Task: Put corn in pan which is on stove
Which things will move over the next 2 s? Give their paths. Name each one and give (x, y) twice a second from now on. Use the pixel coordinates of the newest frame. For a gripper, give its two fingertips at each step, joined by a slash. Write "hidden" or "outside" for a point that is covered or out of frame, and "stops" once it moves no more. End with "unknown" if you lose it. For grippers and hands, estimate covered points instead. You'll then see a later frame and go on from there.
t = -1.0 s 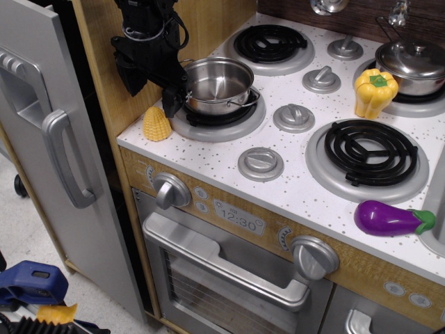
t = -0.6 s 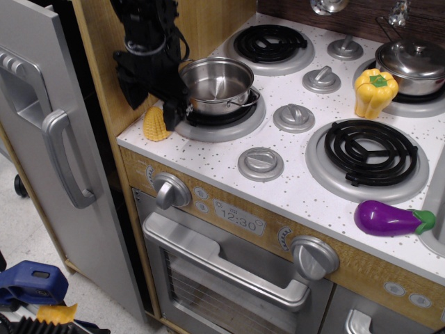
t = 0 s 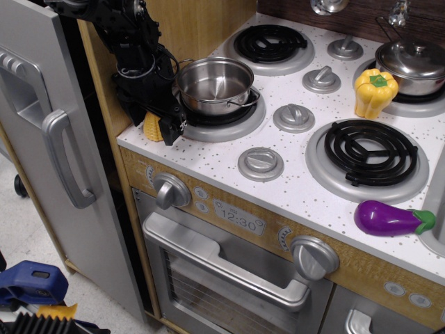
yellow toy corn: (157, 125) (160, 126) (163, 118) (174, 76) (204, 45)
black robot gripper: (137, 125)/(169, 145) (142, 125)/(166, 138) (145, 116)/(169, 131) (158, 73)/(182, 89) (186, 40)/(210, 61)

